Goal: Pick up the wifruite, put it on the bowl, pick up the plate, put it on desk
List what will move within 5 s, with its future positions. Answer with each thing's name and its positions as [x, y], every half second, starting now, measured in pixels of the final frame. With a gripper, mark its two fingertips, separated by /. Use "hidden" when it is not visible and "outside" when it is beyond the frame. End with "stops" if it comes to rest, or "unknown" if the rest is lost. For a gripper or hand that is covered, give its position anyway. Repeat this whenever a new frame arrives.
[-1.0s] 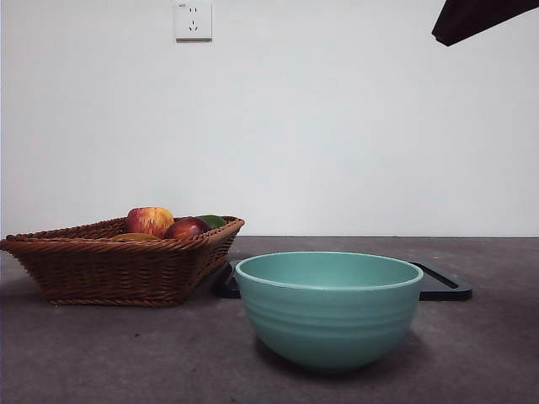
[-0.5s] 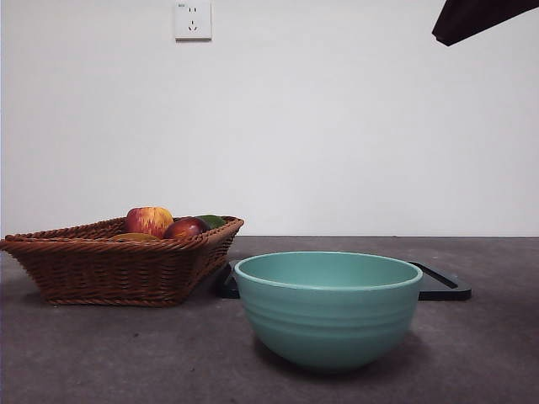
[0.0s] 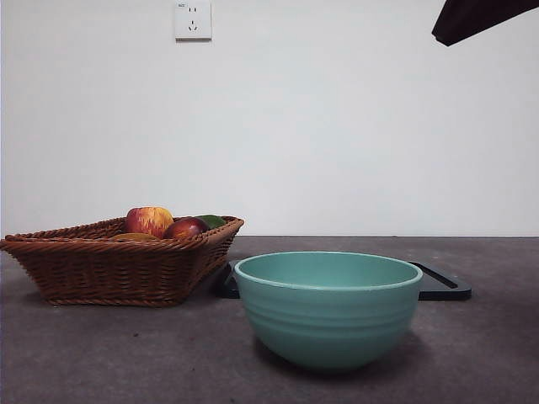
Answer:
black robot gripper: [446, 45]/[434, 35] [446, 45]/[434, 35] [446, 45]/[434, 35] [446, 45]/[434, 35] [455, 33]/[444, 23] outside outside outside outside outside outside

